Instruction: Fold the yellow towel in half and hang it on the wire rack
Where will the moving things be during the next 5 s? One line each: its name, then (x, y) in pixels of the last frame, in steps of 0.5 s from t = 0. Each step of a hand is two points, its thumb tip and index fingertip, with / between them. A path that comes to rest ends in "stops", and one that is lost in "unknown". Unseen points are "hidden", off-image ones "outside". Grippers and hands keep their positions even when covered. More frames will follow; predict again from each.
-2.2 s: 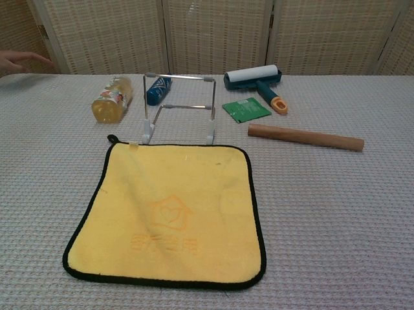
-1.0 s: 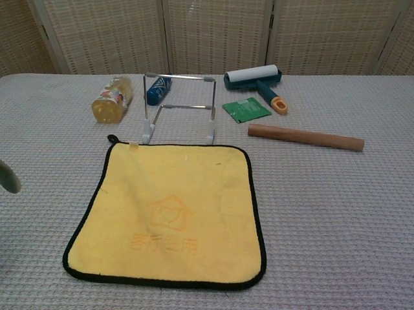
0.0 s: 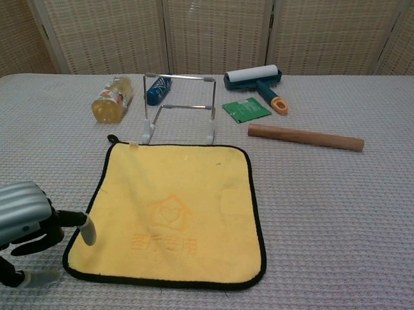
yellow towel with dark backing: (170, 216) (170, 216) (171, 216) (172, 216) (172, 216) (172, 216) (171, 215) (170, 213) (171, 202) (173, 185) (172, 177)
left robot hand: (59, 275)/(91, 243) (72, 272)/(98, 244) (77, 264)/(94, 246) (80, 257)/(92, 248) (83, 254)/(92, 247) (82, 254)/(91, 246) (79, 253)/(89, 245) (77, 250)/(86, 243) (81, 226)/(89, 219) (95, 184)/(102, 175) (100, 158)/(104, 149)
right robot hand: outside outside outside outside (375, 217)/(337, 180) (291, 282)/(265, 253) (260, 283)/(240, 261) (249, 275)/(237, 259) (242, 242)/(239, 232) (238, 199)/(237, 189) (235, 178)/(235, 169)

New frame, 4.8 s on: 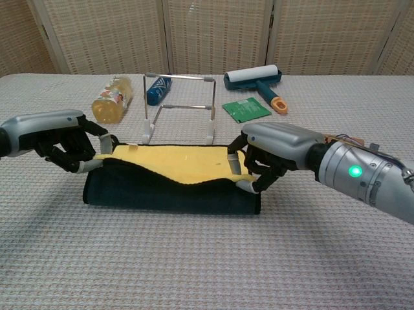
yellow towel with dark backing: (173, 180) (169, 173) (170, 171) stops
left robot hand: (102, 163)/(107, 154) (98, 151)/(100, 143) (95, 147)/(104, 129) (82, 140)/(97, 107) (64, 132)/(79, 95) (56, 134)/(72, 96) (45, 135)/(63, 95) (41, 137)/(60, 98) (38, 140)/(57, 101) (34, 141)/(54, 102) (31, 141)/(51, 103)
right robot hand: (237, 183)/(237, 174) (233, 170)/(232, 161) (229, 163)/(229, 154) (229, 158)/(230, 149) (231, 151)/(228, 139) (240, 147)/(224, 121) (254, 160)/(236, 141) (257, 173)/(239, 158) (253, 174)/(232, 158) (250, 173)/(232, 158) (243, 168)/(231, 159)

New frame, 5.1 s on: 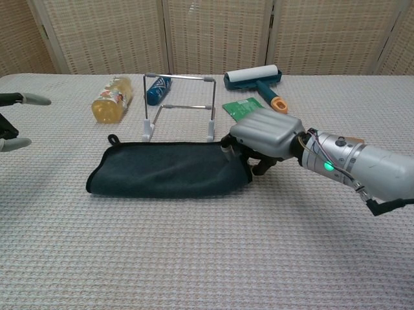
yellow towel with dark backing: (169, 169) (172, 154) (201, 90) (184, 79) (174, 77) (173, 80) (169, 98) (169, 107) stops
left robot hand: (30, 141)/(50, 103) (25, 137)/(45, 98) (25, 133)/(50, 88) (19, 135)/(46, 88) (11, 137)/(38, 90) (6, 138)/(33, 92) (3, 139)/(28, 94) (0, 132)/(22, 86) (0, 128)/(12, 81) outside outside
right robot hand: (242, 167)/(231, 159) (237, 118)/(227, 107) (223, 21)/(215, 6) (197, 7)/(188, 0) (189, 10)/(177, 0) (189, 19)/(176, 0) (191, 36)/(173, 0) (212, 40)/(195, 1) (265, 52)/(239, 9) (355, 69)/(328, 23) outside

